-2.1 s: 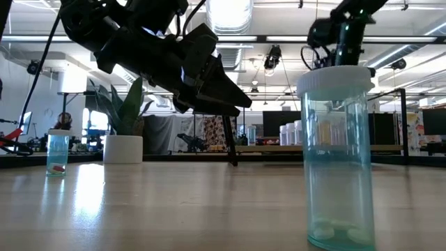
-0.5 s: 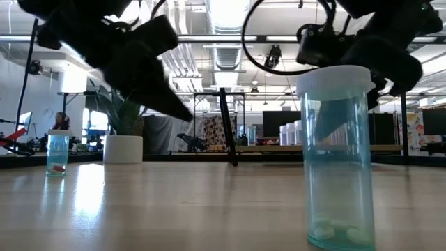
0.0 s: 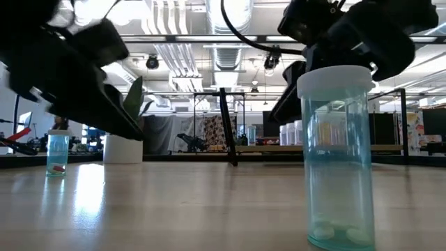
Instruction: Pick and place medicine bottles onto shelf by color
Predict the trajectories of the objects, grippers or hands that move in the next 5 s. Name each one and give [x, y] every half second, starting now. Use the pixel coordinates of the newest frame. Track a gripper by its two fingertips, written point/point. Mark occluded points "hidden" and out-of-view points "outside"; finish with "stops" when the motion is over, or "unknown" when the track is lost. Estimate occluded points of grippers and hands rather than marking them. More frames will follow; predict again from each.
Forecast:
teal bottle with red pills: [58, 153] [59, 153] [63, 153] [63, 153] [70, 155] [81, 157] [92, 160] [99, 161] [104, 161] [104, 161] [113, 160]
robot's left gripper: [142, 139]/[135, 136] [92, 101]/[81, 84] [37, 144]/[28, 134] [49, 166]/[41, 172] [69, 147]/[58, 152] [72, 137]/[65, 139] [91, 105]/[87, 103] [106, 106]/[108, 106] [84, 137]/[107, 138] [88, 154]/[112, 152] [104, 161]/[119, 158]
robot's right gripper: [279, 115]/[272, 117] [313, 98]/[306, 100] [323, 93]/[320, 94] [321, 91]/[318, 92] [318, 90]/[316, 91] [317, 90]/[316, 90] [354, 91]/[350, 92] [360, 86]/[356, 86] [346, 79]/[343, 78] [343, 76]/[341, 76] [343, 75]/[340, 74]

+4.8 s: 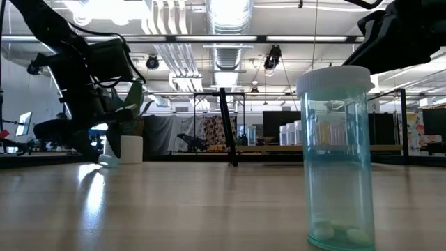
teal bottle with red pills: [109, 161] [119, 159] [171, 161] [197, 163] [200, 163] [218, 140] [248, 102] [266, 78] [266, 76] [266, 76] [280, 92]
robot's left gripper: [98, 161]/[117, 157] [116, 157]/[123, 155] [165, 127]/[167, 125] [201, 135]/[203, 133] [191, 159]/[201, 163] [197, 167]/[202, 170] [252, 123]/[255, 123] [274, 79]/[276, 78] [274, 79]/[276, 78] [273, 79]/[276, 77] [245, 97]/[254, 107]
robot's right gripper: [343, 75]/[340, 75] [353, 69]/[350, 69] [399, 105]/[395, 105] [349, 113]/[348, 115] [333, 110]/[331, 112] [342, 120]/[338, 121] [332, 115]/[328, 118] [295, 58]/[296, 67] [281, 56]/[281, 65] [275, 57]/[275, 64] [286, 70]/[286, 72]

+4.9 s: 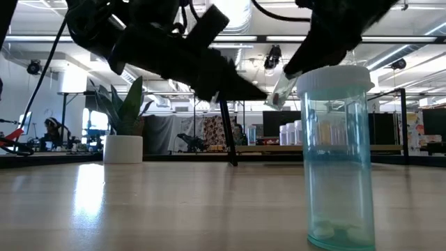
teal bottle with red pills: [284, 89] [264, 104] [256, 123] [256, 133] stops
teal bottle with white tablets: [337, 158] [337, 158] [337, 158] [337, 158] [337, 158] [337, 158] [337, 158] [337, 158] [324, 158] stops
robot's left gripper: [260, 91]/[268, 96] [203, 99]/[212, 105] [197, 107]/[206, 111] [198, 106]/[207, 109] [199, 103]/[208, 104] [198, 94]/[205, 94] [202, 88]/[210, 86] [203, 87]/[211, 86] [203, 89]/[212, 88] stops
robot's right gripper: [287, 71]/[287, 75] [253, 75]/[255, 76] [258, 122]/[260, 122] [253, 124]/[257, 124] [249, 98]/[253, 98] [282, 56]/[281, 60] [416, 59]/[398, 67] outside/[434, 124] [374, 84]/[300, 92] [358, 36]/[289, 61] [359, 28]/[288, 61]

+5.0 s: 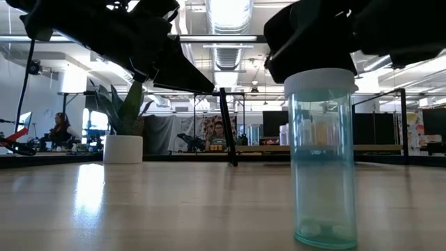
teal bottle with white tablets: [322, 158] [328, 155] [339, 150] [254, 63] [256, 101] [259, 128] [259, 133] stops
robot's left gripper: [203, 90]/[213, 89] [203, 91]/[212, 90] [202, 92]/[211, 92] [202, 92]/[211, 92] [202, 92]/[211, 91] [203, 91]/[212, 89] [203, 91]/[212, 89] [203, 91]/[212, 89] [203, 89]/[212, 88] [96, 37]/[54, 3] outside
robot's right gripper: [359, 28]/[288, 61] [360, 33]/[271, 71] [341, 68]/[294, 83] [243, 47]/[242, 50] [250, 107]/[254, 108] [250, 121]/[254, 122] [251, 125]/[255, 126] [249, 123]/[256, 124] [259, 91]/[265, 93] [282, 54]/[282, 59] [275, 36]/[274, 39]

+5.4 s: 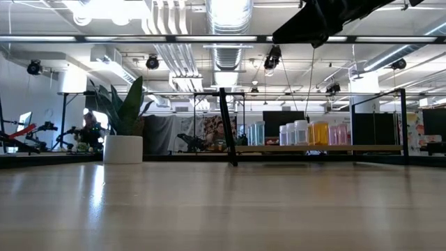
pink bottle with white cap: hidden hidden hidden [102, 106] [260, 103] [326, 119] [333, 123] [335, 123] [340, 128] [349, 128] [364, 110]
robot's left gripper: outside outside outside outside [264, 93]/[265, 90] [321, 112]/[323, 113] [320, 115]/[322, 116] [321, 114]/[323, 115] [323, 112]/[326, 113] [313, 90]/[316, 89] [274, 91]/[278, 93]
robot's right gripper: [275, 36]/[274, 39] [275, 38]/[275, 40] [280, 46]/[279, 49] [337, 84]/[333, 85] [435, 142]/[428, 143] [435, 142]/[431, 144] [385, 98]/[374, 105] [343, 118]/[336, 114] [329, 116]/[325, 113] [344, 134]/[344, 133] [358, 106]/[361, 107]

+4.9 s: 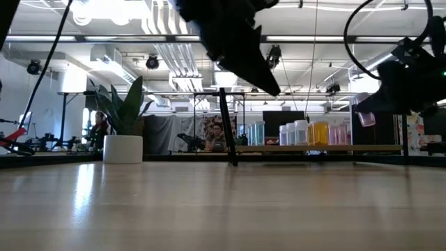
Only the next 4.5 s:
pink bottle with white cap: [364, 110] [362, 110] [364, 125] [363, 132] [363, 132] [363, 132] [363, 132] [363, 132] [360, 132] [359, 132]
robot's left gripper: [273, 92]/[277, 94] [279, 84]/[283, 84] [279, 84]/[284, 83] [279, 84]/[284, 83] [279, 84]/[284, 83] [279, 84]/[283, 84] [275, 91]/[279, 91] [275, 91]/[279, 91] [278, 87]/[283, 85] [278, 87]/[283, 85]
robot's right gripper: [358, 108]/[362, 109] [357, 107]/[362, 108] [358, 122]/[363, 122] [357, 132]/[363, 131] [356, 131]/[363, 131] [351, 140]/[364, 137] [357, 134]/[369, 128] [364, 128]/[370, 126] [367, 122]/[367, 122] [369, 132]/[369, 132]

